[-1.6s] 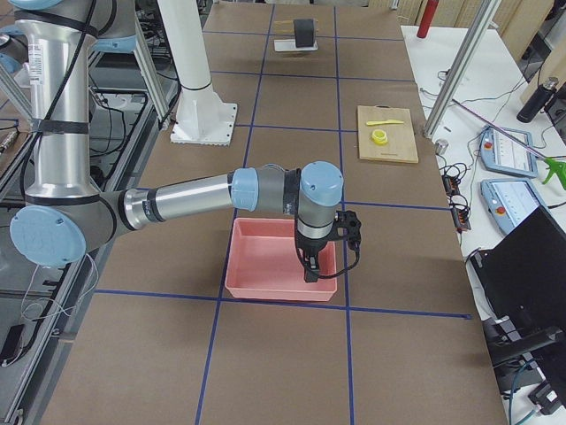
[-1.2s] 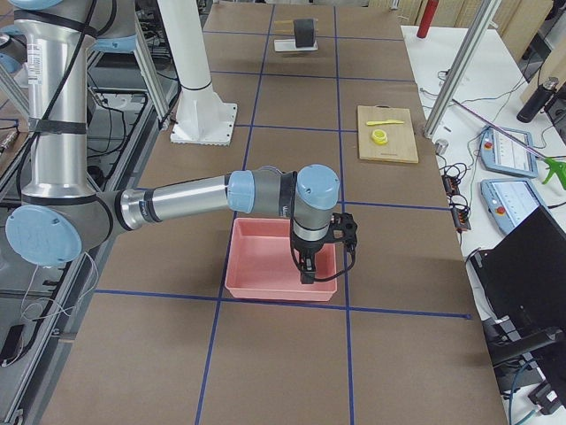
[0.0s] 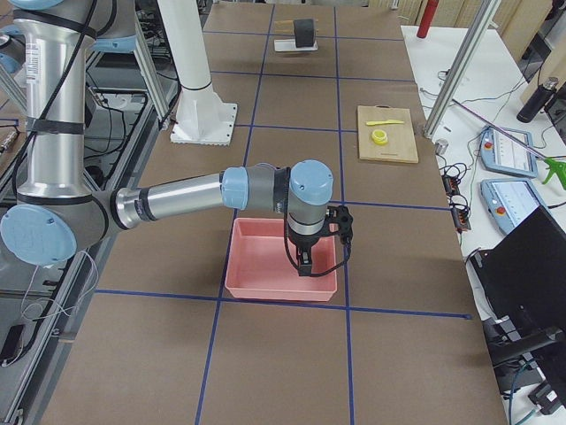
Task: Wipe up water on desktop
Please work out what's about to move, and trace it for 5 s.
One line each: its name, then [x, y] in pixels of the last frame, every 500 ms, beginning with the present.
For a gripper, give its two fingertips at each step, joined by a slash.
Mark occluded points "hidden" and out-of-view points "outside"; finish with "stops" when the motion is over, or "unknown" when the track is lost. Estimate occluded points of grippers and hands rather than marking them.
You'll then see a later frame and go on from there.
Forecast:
dark gray cloth: [304, 33] [304, 33] [304, 33] [304, 33] [304, 33] [304, 33] [304, 33] [304, 33] [303, 31] [310, 25] [312, 45]
robot's left gripper: outside/[302, 4] outside/[302, 4] [302, 6]/[304, 10] [301, 13]/[303, 18] [300, 19]/[301, 23] [300, 21]/[301, 23] [300, 21]/[300, 23] [300, 21]/[300, 22] [300, 20]/[300, 21] [305, 14]/[305, 15] [317, 24]/[317, 24]
robot's right gripper: [299, 239]/[302, 270] [298, 235]/[302, 265] [298, 231]/[302, 262] [297, 230]/[301, 260] [296, 230]/[301, 260] [297, 230]/[300, 260] [297, 230]/[301, 260] [296, 230]/[300, 260] [297, 229]/[302, 259] [309, 215]/[314, 243] [318, 172]/[321, 196]

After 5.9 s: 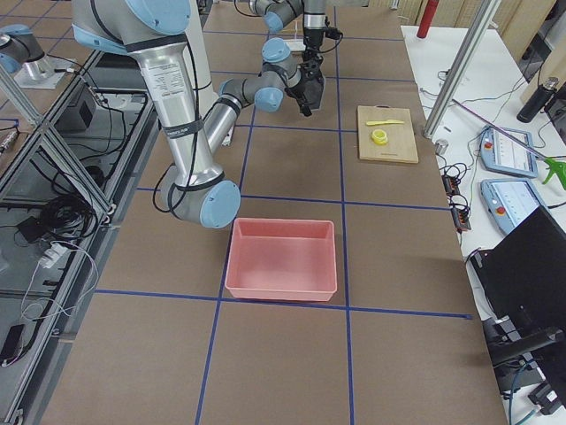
dark gray cloth: [313, 92] [308, 104] [306, 106] [304, 106] [301, 105] [298, 103] [293, 112] [289, 123] [284, 135] [283, 144] [281, 153]
robot's left gripper: [309, 81]/[310, 81] [305, 93]/[306, 94] [305, 94]/[305, 94] [301, 94]/[302, 94] [299, 93]/[299, 93] [299, 93]/[299, 93] [301, 90]/[305, 90] [311, 63]/[324, 64] [319, 45]/[331, 45] [327, 31]/[335, 34] [328, 11]/[331, 18]
robot's right gripper: [302, 99]/[309, 116] [293, 93]/[302, 106] [288, 96]/[296, 107] [287, 97]/[295, 107] [288, 97]/[295, 106] [291, 98]/[291, 99] [289, 96]/[290, 96] [286, 103]/[286, 104] [280, 134]/[279, 135] [284, 169]/[283, 170] [280, 148]/[280, 149]

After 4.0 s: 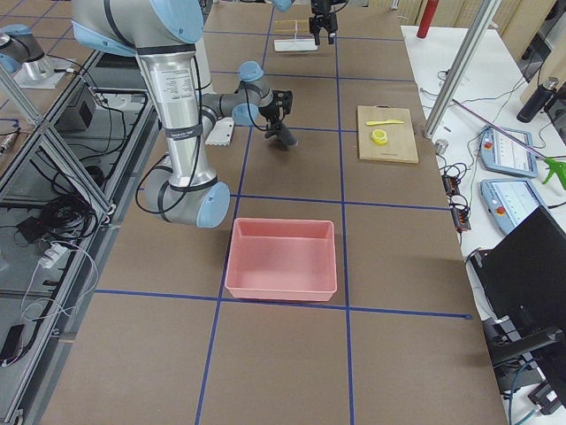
dark gray cloth: [284, 135] [283, 145] [281, 154] [284, 164] [286, 175] [284, 156] [282, 137] [284, 153] [286, 164] [286, 152] [286, 140]
robot's left gripper: [319, 45]/[332, 44] [327, 30]/[335, 33] [328, 11]/[331, 17] [326, 1]/[325, 9] stops
robot's right gripper: [280, 137]/[280, 138] [284, 169]/[283, 170] [280, 146]/[280, 147] [279, 129]/[279, 130] [284, 166]/[284, 167] [284, 167]/[283, 168] [282, 129]/[281, 130] [283, 131]/[282, 132] [284, 167]/[284, 167] [282, 155]/[282, 155] [282, 123]/[282, 124]

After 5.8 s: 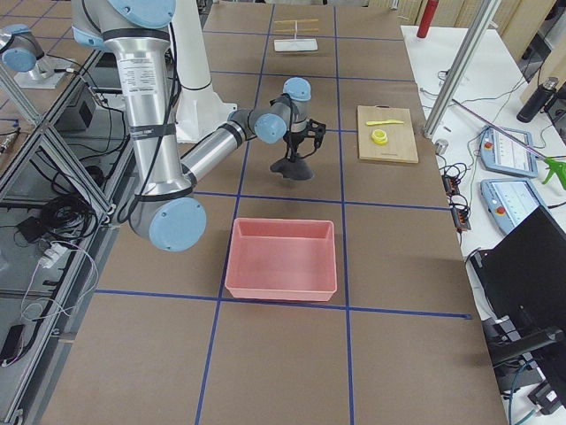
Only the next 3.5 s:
dark gray cloth: [293, 168] [293, 215] [293, 253] [293, 264] [293, 275] stops
robot's left gripper: outside/[324, 5] outside/[324, 5] outside/[324, 5] outside/[321, 4] outside outside stops
robot's right gripper: [292, 162]/[292, 163] [297, 207]/[296, 208] [289, 245]/[289, 248] [288, 240]/[287, 262] [288, 239]/[287, 267] [287, 242]/[287, 271] [285, 247]/[285, 275] [285, 248]/[285, 276]

